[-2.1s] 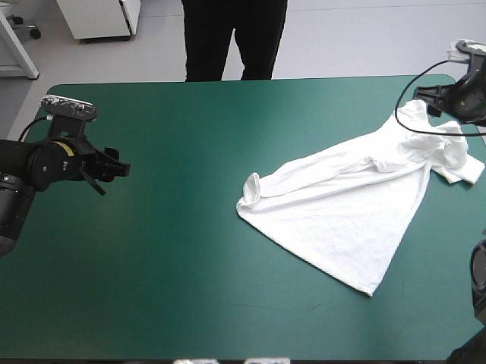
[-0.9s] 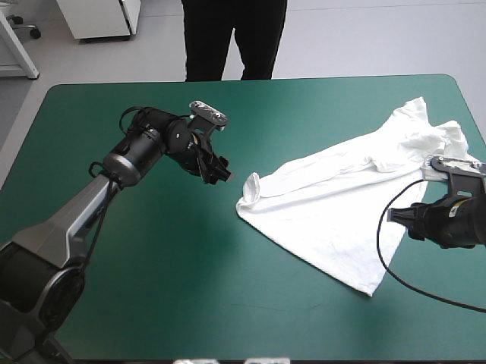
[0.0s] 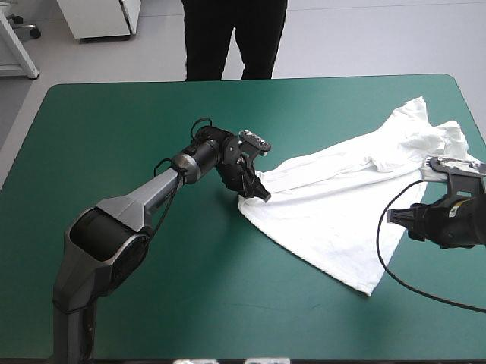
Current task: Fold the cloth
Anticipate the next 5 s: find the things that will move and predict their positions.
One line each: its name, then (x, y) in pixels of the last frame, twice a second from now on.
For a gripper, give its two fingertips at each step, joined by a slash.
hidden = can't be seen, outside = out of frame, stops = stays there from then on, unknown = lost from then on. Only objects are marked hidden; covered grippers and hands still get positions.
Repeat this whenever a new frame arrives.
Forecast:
white T-shirt: (362, 191) (362, 191) (362, 191) (362, 189) (362, 186) (329, 154) (283, 119) (232, 80) (190, 101) (231, 103) (249, 71)
left gripper: (253, 193)/(248, 196) (253, 194)/(249, 197) (253, 194)/(249, 197) (248, 191)/(245, 194) (241, 185)/(237, 188) (201, 144)/(198, 148) (157, 99)/(156, 104) (90, 14)/(88, 21) (27, 0)/(25, 0) (95, 0)/(93, 0) (147, 0)/(145, 1)
right gripper: (414, 212)/(411, 237) (386, 240)/(384, 266) (366, 265)/(363, 286) (363, 265)/(362, 279) (368, 259)/(369, 265) (363, 176)/(364, 182) (358, 79)/(359, 85) (375, 0)/(376, 0) (394, 0)/(395, 0) (377, 0)/(378, 0) (356, 0)/(357, 0)

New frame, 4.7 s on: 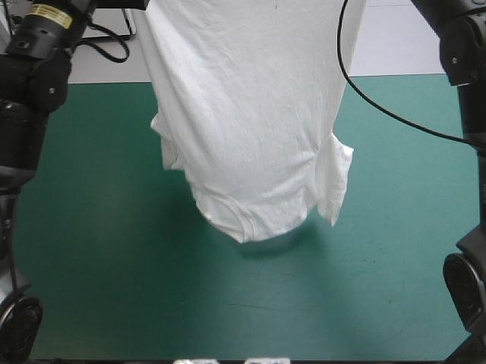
white T-shirt: (251, 99) (248, 54) (247, 89) (251, 158) (251, 195) (248, 211) (246, 217) stops
left gripper: (133, 0)/(131, 0) (155, 0)/(154, 2) (163, 94)/(161, 98) (162, 216)/(160, 221) (155, 274)/(153, 279) (146, 275)/(143, 286) (139, 241)/(132, 265) (162, 189)/(155, 211) (166, 164)/(164, 185) (175, 168)/(173, 187) (183, 177)/(182, 193)
right gripper: (367, 0)/(368, 0) (349, 0)/(350, 0) (339, 87)/(340, 90) (350, 206)/(351, 211) (359, 269)/(359, 274) (360, 266)/(361, 277) (361, 217)/(362, 242) (361, 183)/(361, 208) (361, 181)/(361, 207) stops

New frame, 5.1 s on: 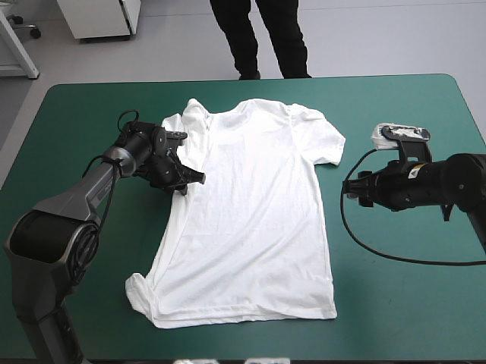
white T-shirt: (246, 217) (246, 217) (246, 217) (246, 217) (246, 215) (245, 200) (242, 160) (242, 116) (248, 115) (253, 114) (254, 132)
left gripper: (185, 179)/(183, 194) (184, 184)/(183, 194) (183, 190)/(182, 193) (182, 189)/(181, 193) (170, 186)/(168, 190) (159, 157)/(157, 161) (142, 113)/(140, 118) (136, 79)/(133, 85) (153, 90)/(151, 95) (170, 100)/(169, 105) (177, 143)/(175, 148)
right gripper: (360, 178)/(361, 205) (334, 172)/(334, 194) (308, 166)/(308, 184) (312, 179)/(311, 190) (325, 183)/(326, 187) (337, 152)/(337, 156) (350, 109)/(350, 115) (355, 79)/(356, 85) (348, 88)/(348, 93) (340, 97)/(341, 101) (337, 134)/(337, 139)

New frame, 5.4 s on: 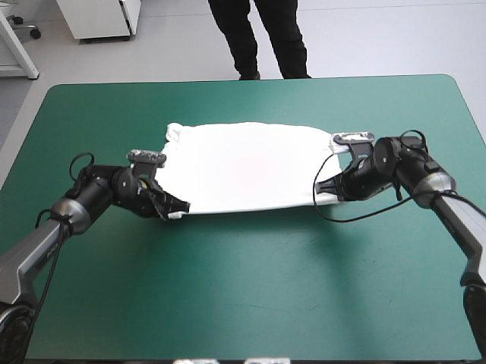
white T-shirt: (250, 168) (246, 180) (243, 193) (241, 201) (241, 201) (241, 201) (242, 200) (244, 200) stops
left gripper: (170, 212)/(168, 217) (162, 208)/(158, 219) (153, 204)/(148, 222) (145, 198)/(140, 219) (140, 196)/(137, 214) (143, 198)/(140, 209) (146, 183)/(144, 190) (167, 183)/(166, 186) (199, 192)/(194, 198) (207, 171)/(196, 185) (186, 156)/(175, 176)
right gripper: (339, 195)/(339, 199) (340, 192)/(341, 203) (342, 189)/(343, 207) (345, 185)/(347, 208) (348, 180)/(351, 204) (349, 181)/(352, 204) (350, 182)/(353, 205) (350, 182)/(353, 206) (351, 183)/(354, 207) (352, 183)/(355, 207) (347, 186)/(349, 208)

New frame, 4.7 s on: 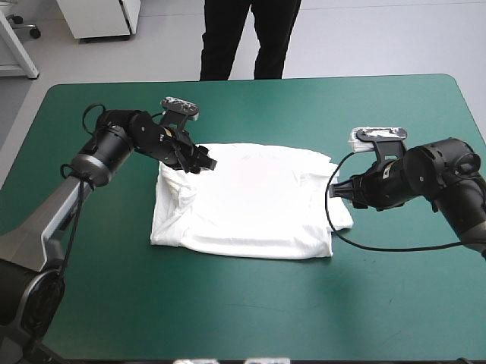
left gripper: (207, 154)/(195, 173) (175, 158)/(165, 178) (170, 159)/(160, 180) (169, 159)/(159, 180) (169, 159)/(159, 180) (169, 159)/(159, 180) (168, 159)/(158, 180) (166, 164)/(158, 185) (167, 189)/(161, 210) (168, 215)/(164, 234) (170, 230)/(168, 246)
right gripper: (352, 183)/(355, 207) (344, 188)/(346, 208) (334, 201)/(335, 218) (333, 216)/(333, 221) (331, 193)/(331, 198) (285, 202)/(286, 207) (276, 207)/(293, 213) (300, 179)/(305, 198) (309, 182)/(313, 201) (317, 185)/(321, 204) (320, 193)/(324, 212)

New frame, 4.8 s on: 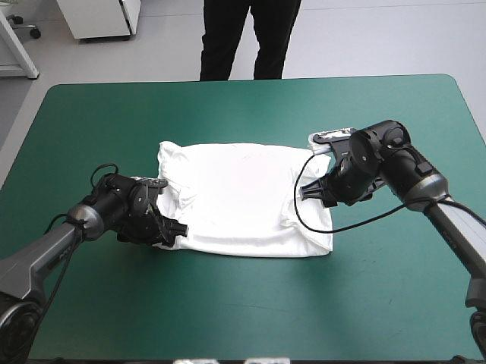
white T-shirt: (243, 199) (243, 199) (243, 199) (243, 199) (244, 193) (245, 180) (246, 166) stops
left gripper: (170, 227)/(167, 246) (170, 233)/(168, 246) (171, 239)/(169, 246) (171, 241)/(169, 246) (172, 226)/(170, 230) (174, 194)/(172, 198) (176, 163)/(174, 167) (181, 149)/(179, 152) (188, 144)/(184, 153) (200, 135)/(195, 143) (225, 139)/(223, 143)
right gripper: (321, 186)/(325, 206) (319, 200)/(322, 220) (317, 214)/(319, 234) (318, 229)/(319, 244) (320, 221)/(321, 232) (323, 192)/(324, 200) (326, 162)/(327, 167) (326, 150)/(326, 155) (321, 144)/(321, 154) (320, 130)/(320, 146) (322, 127)/(322, 144)

